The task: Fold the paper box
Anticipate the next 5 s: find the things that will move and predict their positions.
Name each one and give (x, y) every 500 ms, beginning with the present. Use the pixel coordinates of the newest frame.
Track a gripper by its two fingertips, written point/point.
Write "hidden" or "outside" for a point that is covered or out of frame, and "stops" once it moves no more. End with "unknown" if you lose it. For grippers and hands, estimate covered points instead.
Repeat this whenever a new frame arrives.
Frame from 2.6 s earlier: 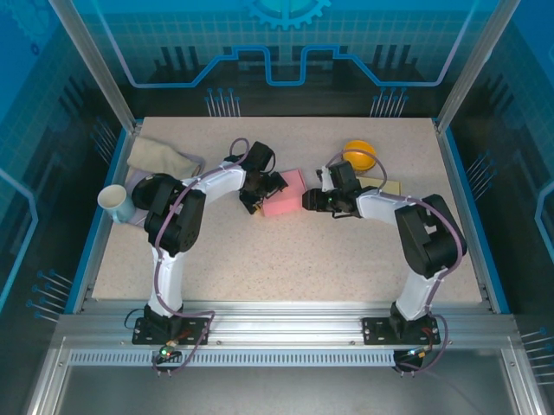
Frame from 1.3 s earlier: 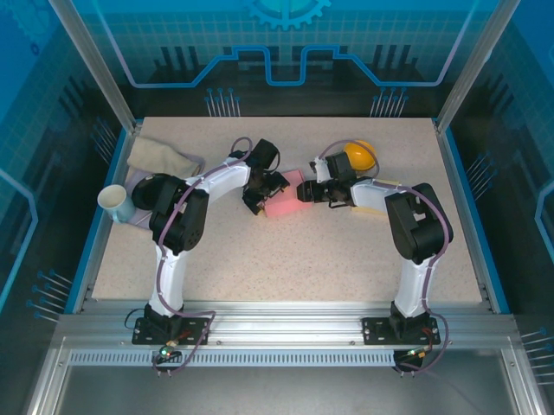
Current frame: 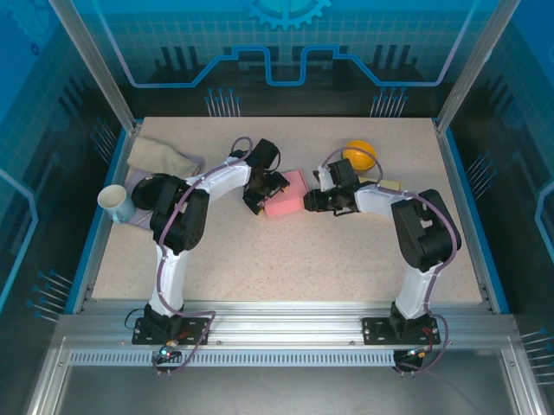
pink paper box: (286, 194) (284, 193) (283, 192) (281, 191) (280, 189) (280, 188) (277, 193) (276, 188) (275, 185) (276, 191) (279, 195)
robot's left gripper: (263, 211)/(282, 193) (262, 210)/(282, 193) (261, 209)/(280, 192) (261, 209)/(280, 192) (260, 208)/(279, 190) (260, 206)/(279, 188) (252, 206)/(275, 192) (255, 180)/(280, 170) (247, 156)/(267, 149) (266, 176)/(282, 171) (268, 183)/(285, 178)
robot's right gripper: (305, 204)/(312, 203) (302, 203)/(309, 201) (300, 204)/(311, 201) (276, 214)/(276, 214) (267, 213)/(267, 213) (277, 209)/(277, 209) (295, 205)/(295, 205) (300, 201)/(300, 201) (299, 198)/(299, 198) stops

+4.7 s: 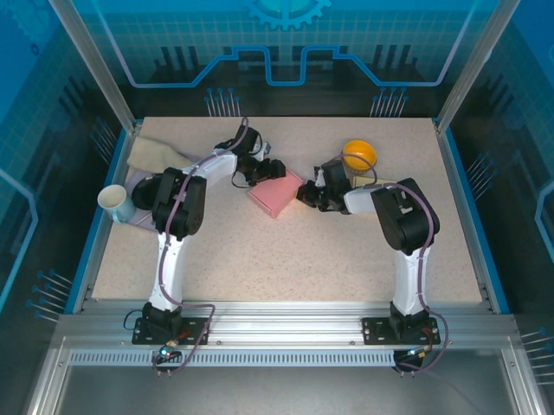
pink paper box: (276, 193) (280, 196) (285, 200) (284, 200) (283, 200) (282, 200) (285, 201) (287, 201) (289, 194) (291, 189) (292, 189)
robot's left gripper: (269, 183)/(285, 178) (269, 187)/(288, 181) (259, 197)/(280, 188) (263, 206)/(282, 196) (264, 210)/(283, 201) (260, 201)/(279, 191) (247, 191)/(269, 180) (258, 216)/(278, 203) (267, 195)/(284, 183) (258, 191)/(277, 180) (184, 187)/(215, 180)
robot's right gripper: (296, 196)/(296, 196) (301, 197)/(301, 197) (325, 206)/(325, 206) (302, 227)/(302, 227) (291, 225)/(291, 225) (280, 227)/(280, 227) (293, 217)/(299, 217) (312, 190)/(324, 188) (306, 197)/(318, 195) (309, 196)/(321, 195) (361, 192)/(394, 190)

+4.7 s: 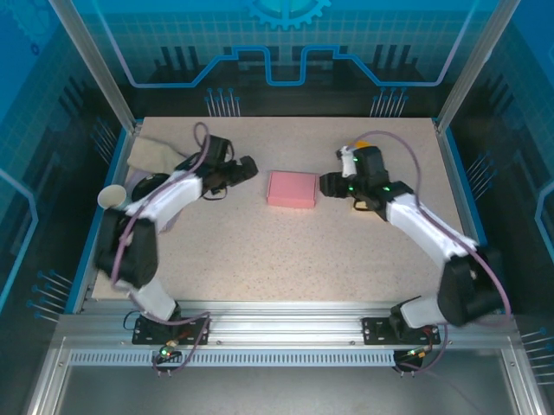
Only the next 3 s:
robot's left gripper: (227, 183)/(252, 171) (173, 212)/(203, 207) (175, 201)/(204, 198) (180, 196)/(208, 194) stops
robot's right gripper: (323, 182)/(338, 180) (381, 195)/(414, 199) (386, 186)/(417, 190) (384, 185)/(415, 187) (382, 191)/(414, 193) (376, 199)/(407, 200) (361, 190)/(390, 187)

